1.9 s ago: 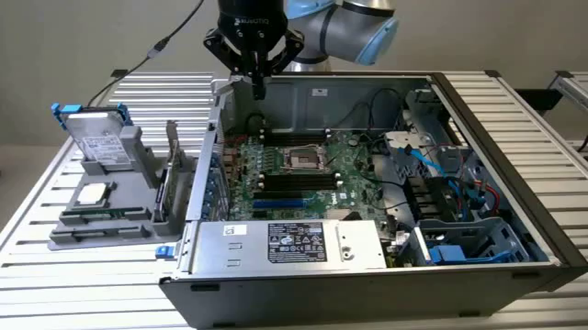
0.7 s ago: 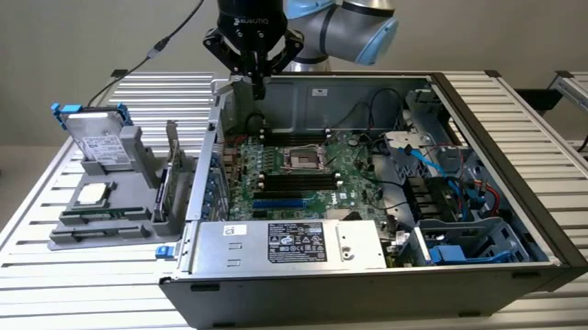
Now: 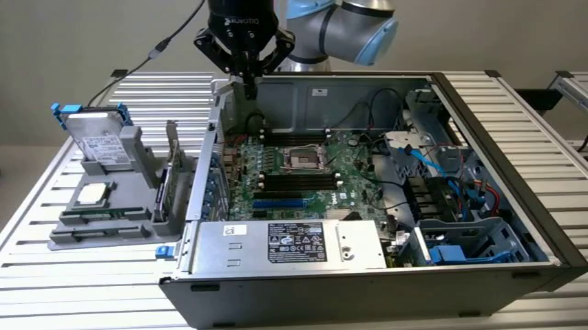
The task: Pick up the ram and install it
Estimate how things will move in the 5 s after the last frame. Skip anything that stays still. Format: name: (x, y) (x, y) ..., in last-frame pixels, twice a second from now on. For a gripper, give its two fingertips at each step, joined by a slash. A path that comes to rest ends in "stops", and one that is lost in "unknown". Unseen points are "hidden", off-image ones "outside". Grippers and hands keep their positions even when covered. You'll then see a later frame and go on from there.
gripper: (254, 95)/(254, 95) (245, 95)/(245, 95) (232, 95)/(231, 95) (218, 95)/(217, 95) (202, 95)/(202, 95) (186, 95)/(186, 95) (170, 96)/(170, 96) (155, 97)/(155, 97) (139, 98)/(139, 98) (124, 99)/(124, 99) (109, 101)/(109, 101)

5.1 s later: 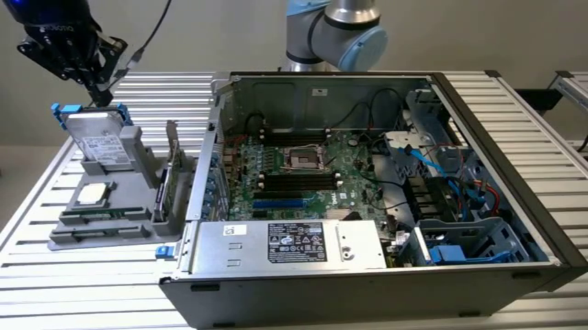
gripper: (106, 101)/(106, 101) (103, 101)/(103, 101) (96, 102)/(96, 102) (81, 104)/(81, 104) (73, 110)/(73, 110) (68, 117)/(68, 117) (63, 123)/(63, 123) (60, 128)/(60, 128) (58, 132)/(58, 132) stops

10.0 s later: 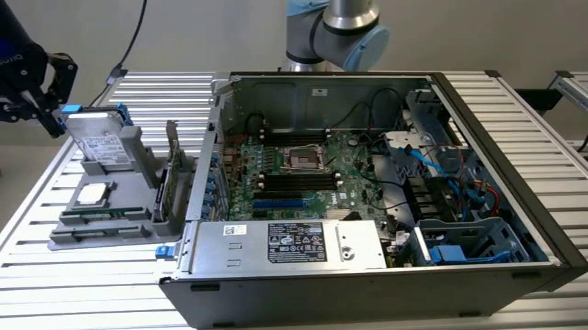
gripper: (57, 130)/(57, 130) (57, 129)/(57, 129) (56, 131)/(56, 131) (55, 133)/(55, 134) (55, 136)/(55, 136) (55, 139)/(55, 139) (54, 141)/(54, 142) (54, 144)/(54, 144) (52, 146)/(52, 146) (50, 150)/(50, 150) (49, 152)/(49, 152)

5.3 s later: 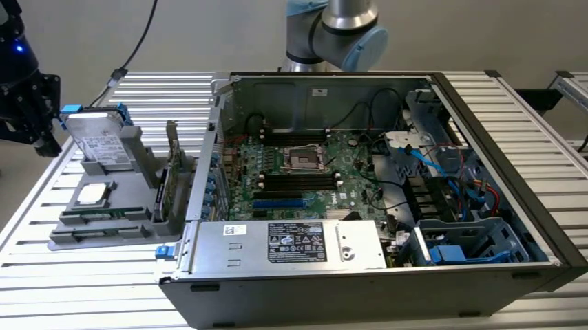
gripper: (51, 152)/(50, 152) (50, 153)/(50, 153) (52, 151)/(48, 156) (55, 148)/(44, 161) (57, 154)/(45, 167) (58, 161)/(47, 175) (60, 167)/(49, 181) (62, 173)/(51, 186) (66, 175)/(56, 189) (70, 177)/(60, 191) (73, 180)/(64, 194)

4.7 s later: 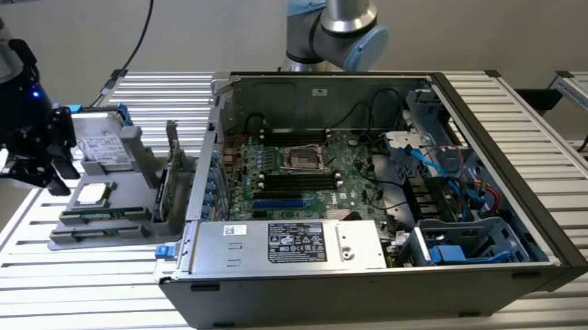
gripper: (71, 178)/(62, 192) (74, 181)/(66, 195) (77, 186)/(69, 200) (81, 191)/(74, 205) (85, 196)/(78, 210) (89, 201)/(82, 216) (92, 206)/(85, 220) (95, 209)/(88, 224) (97, 213)/(91, 227) (99, 216)/(94, 230) (102, 219)/(96, 233)

